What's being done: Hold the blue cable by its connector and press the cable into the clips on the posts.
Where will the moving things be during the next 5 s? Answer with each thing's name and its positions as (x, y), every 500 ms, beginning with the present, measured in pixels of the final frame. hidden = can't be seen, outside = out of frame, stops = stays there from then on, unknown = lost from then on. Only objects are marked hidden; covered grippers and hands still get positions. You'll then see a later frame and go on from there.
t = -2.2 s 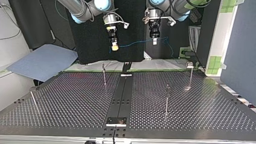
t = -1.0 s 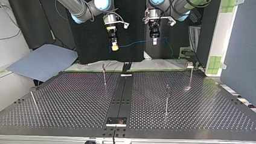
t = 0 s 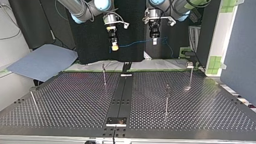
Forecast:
blue cable: (149, 42) (149, 41) (149, 40) (149, 38) (150, 39) (151, 40) (152, 43) (153, 48) (156, 51) (158, 55) (161, 59)
robot's left gripper: (155, 44) (157, 42) (157, 39) (157, 39) (157, 39) (156, 39) (157, 48) (161, 56) (164, 57) (169, 62) (175, 73)
robot's right gripper: (115, 47) (115, 47) (115, 47) (115, 41) (115, 40) (117, 43) (116, 52) (119, 56) (123, 62) (126, 68) (128, 68)

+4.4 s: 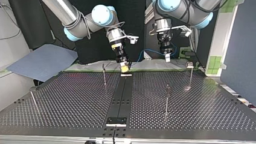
blue cable: (158, 54) (160, 58) (163, 63) (166, 68) (166, 73) (166, 78) (167, 82) (167, 84) (167, 85) (168, 87) (168, 88)
robot's left gripper: (168, 61) (173, 72) (176, 71) (182, 76) (184, 78) (183, 83) (183, 89) (181, 91) (182, 97) (181, 100) (183, 101)
robot's right gripper: (125, 68) (127, 68) (128, 74) (130, 77) (128, 82) (130, 86) (132, 90) (130, 92) (130, 93) (128, 98) (125, 100)

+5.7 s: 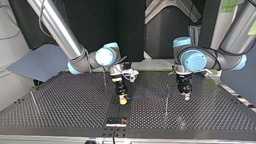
blue cable: (169, 89) (169, 88) (168, 87) (167, 86) (167, 86) (165, 86) (165, 86) (164, 86) stops
robot's left gripper: (186, 97) (182, 90) (183, 87) (175, 85) (175, 86) (171, 84) (171, 84) (170, 84) (164, 83) (150, 85) (155, 90)

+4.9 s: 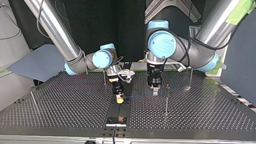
blue cable: (163, 88) (163, 88) (163, 88) (163, 88) (163, 88) (163, 88) (161, 86) (159, 84) (157, 81) (156, 79) (155, 77)
robot's left gripper: (154, 91) (155, 92) (155, 93) (154, 99) (153, 101) (155, 102) (150, 99) (141, 88) (134, 81) (130, 77) (127, 72)
robot's right gripper: (121, 98) (120, 98) (121, 98) (121, 98) (122, 97) (122, 96) (117, 96) (106, 95) (102, 88) (100, 80) (97, 73)

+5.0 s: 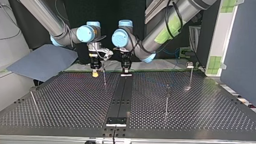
robot's left gripper: (127, 72) (123, 68) (120, 66) (119, 65) (117, 62) (117, 62) (115, 62) (113, 68) (113, 67) (112, 68) (111, 68)
robot's right gripper: (97, 73) (93, 65) (91, 58) (91, 53) (91, 56) (88, 60) (87, 61) (87, 63) (85, 65) (84, 66) (83, 68)

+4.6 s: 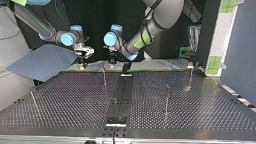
robot's left gripper: (112, 67) (110, 68) (110, 68) (110, 70) (111, 72) (110, 75) (112, 79) (114, 79) (116, 75) (110, 71) (106, 65)
robot's right gripper: (84, 66) (83, 69) (80, 69) (81, 71) (81, 72) (84, 71) (83, 76) stops

